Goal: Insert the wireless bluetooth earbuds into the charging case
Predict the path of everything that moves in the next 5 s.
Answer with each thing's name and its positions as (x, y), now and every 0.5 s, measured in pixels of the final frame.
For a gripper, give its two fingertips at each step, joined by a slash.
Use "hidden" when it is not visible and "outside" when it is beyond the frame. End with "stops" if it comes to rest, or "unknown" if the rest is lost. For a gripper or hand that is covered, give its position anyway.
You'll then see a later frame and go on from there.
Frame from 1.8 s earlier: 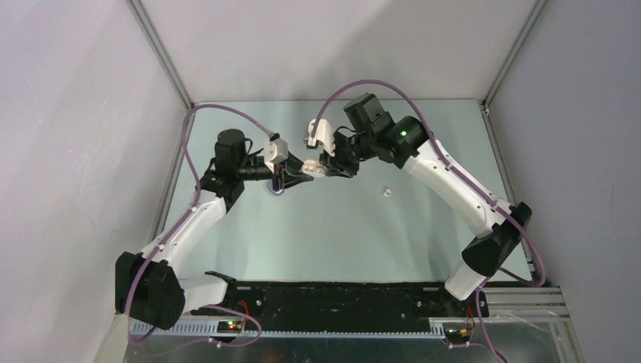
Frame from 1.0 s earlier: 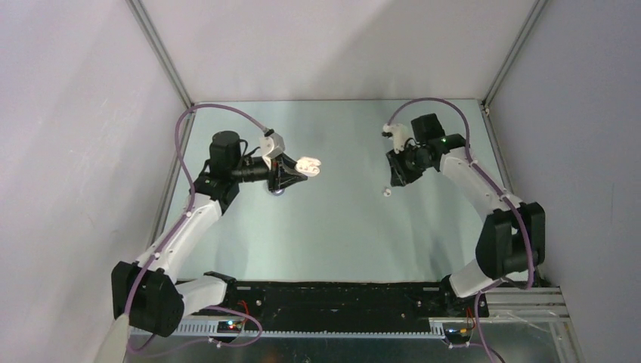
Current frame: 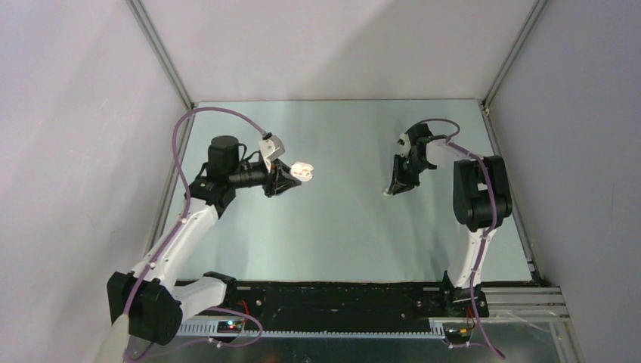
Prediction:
white charging case: (301, 171) (301, 170) (302, 169) (309, 164) (314, 163) (314, 164) (313, 164) (310, 166) (305, 173) (301, 180) (301, 177)
white earbud: (387, 192) (385, 185) (377, 177) (341, 163) (318, 162) (318, 162) (320, 163) (334, 166) (363, 187) (388, 206) (386, 208)
robot's left gripper: (299, 176)/(301, 181) (297, 175)/(300, 180) (299, 172)/(301, 177) (308, 169)/(310, 174) (312, 167)/(314, 171) (312, 168)/(314, 173) (312, 168)/(314, 173) (307, 168)/(309, 174) (298, 174)/(301, 179) (298, 185)/(301, 190) (298, 180)/(301, 185)
robot's right gripper: (390, 192)/(393, 193) (388, 190)/(389, 191) (385, 173)/(385, 173) (346, 161)/(346, 161) (329, 158)/(329, 158) (328, 158)/(328, 158) (326, 159)/(326, 159) (342, 162)/(342, 162) (399, 200)/(399, 200) (391, 204)/(391, 204) (388, 193)/(398, 198)

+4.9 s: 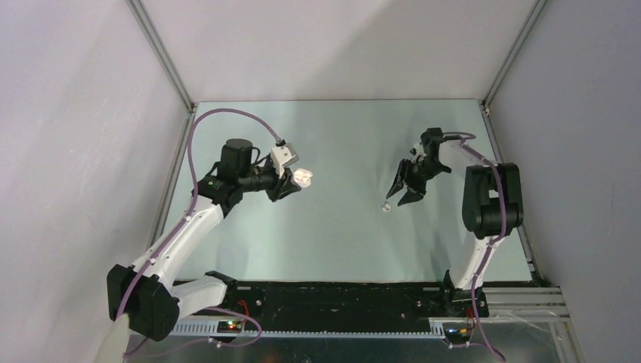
white charging case: (301, 178) (299, 172) (298, 172) (298, 172) (297, 171) (297, 171) (297, 171) (298, 167) (313, 161) stops
white earbud: (386, 208) hidden hidden hidden hidden hidden hidden hidden (341, 159) (317, 160) (317, 160)
robot's left gripper: (298, 182)/(301, 187) (296, 176)/(299, 181) (295, 175)/(298, 180) (294, 176)/(297, 181) (293, 175)/(296, 180) (293, 175)/(296, 180) (293, 175)/(296, 180) (295, 172)/(298, 177) (314, 162)/(316, 167) stops
robot's right gripper: (387, 197)/(397, 204) (380, 218)/(378, 207) (387, 213)/(383, 207) (390, 213)/(387, 209) (390, 211)/(387, 207) (385, 206)/(383, 204) (379, 199)/(377, 196) (374, 188)/(374, 188) (344, 151)/(344, 151) (318, 157)/(318, 157) (318, 158)/(318, 158)

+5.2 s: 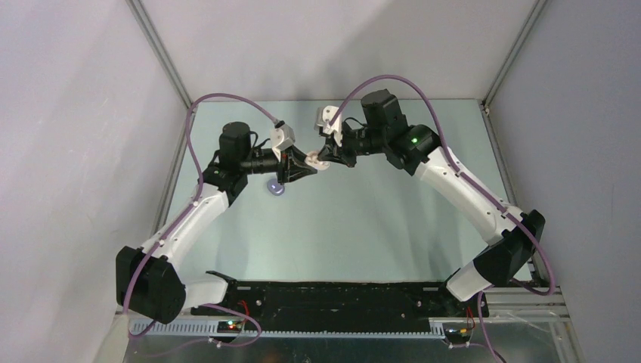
white earbud: (317, 160) (317, 162) (317, 162) (318, 162) (318, 162) (320, 156) (322, 157) (320, 168) (317, 173) stops
robot's right gripper: (318, 157)/(318, 157) (315, 158)/(315, 158) (313, 161)/(313, 160) (322, 169)/(323, 150) (324, 164)/(328, 140) (325, 179)/(327, 151) (334, 165)/(345, 141) (332, 172)/(338, 148) (326, 176)/(331, 153) (324, 176)/(329, 153) (328, 165)/(336, 144)

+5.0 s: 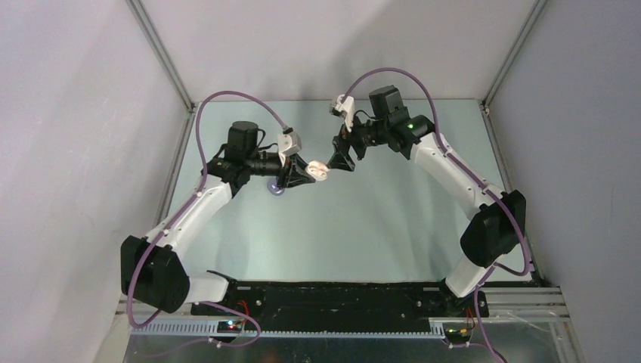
robot's left gripper: (315, 173)/(316, 179) (315, 173)/(316, 178) (315, 172)/(316, 177) (314, 170)/(315, 176) (314, 169)/(315, 175) (314, 169)/(315, 174) (313, 168)/(314, 174) (310, 168)/(312, 174) (310, 167)/(312, 172) (313, 168)/(314, 174) (315, 160)/(318, 165)
robot's right gripper: (328, 165)/(335, 144) (321, 171)/(327, 149) (317, 171)/(323, 150) (315, 174)/(321, 152) (316, 168)/(322, 148) (316, 165)/(322, 146) (315, 163)/(322, 145) (312, 163)/(321, 145) (313, 162)/(322, 142) (326, 168)/(331, 143) (321, 184)/(324, 156)

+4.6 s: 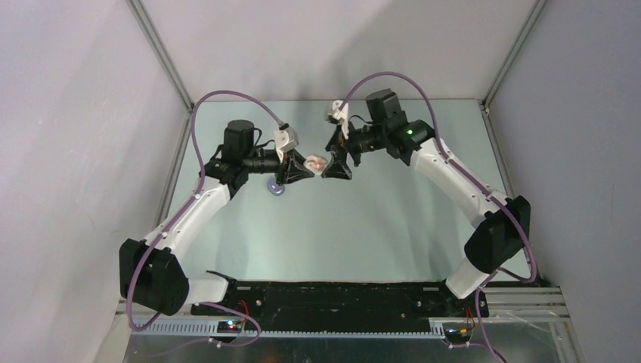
robot's right gripper: (322, 175)/(325, 150) (322, 181)/(327, 152) (332, 167)/(339, 141) (323, 179)/(326, 152) (319, 177)/(323, 151) (315, 179)/(319, 152) (318, 173)/(322, 147) (318, 173)/(322, 148) (319, 171)/(323, 146) (313, 178)/(315, 151) (312, 174)/(315, 148)

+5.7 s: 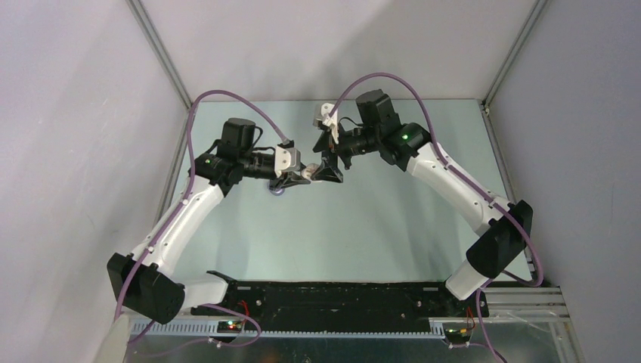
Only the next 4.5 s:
white charging case: (312, 172) (311, 171) (311, 170) (311, 170) (311, 169) (314, 165) stops
robot's left gripper: (311, 174)/(311, 181) (311, 172)/(311, 179) (310, 171)/(311, 178) (310, 170)/(310, 177) (309, 169)/(309, 176) (312, 167)/(313, 173) stops
robot's right gripper: (311, 177)/(313, 151) (310, 173)/(313, 152) (309, 172)/(312, 155) (309, 171)/(313, 154) (309, 170)/(313, 153) (321, 168)/(325, 136) (321, 170)/(321, 161) (316, 162)/(317, 157) (315, 160)/(315, 156) (314, 166)/(314, 159)

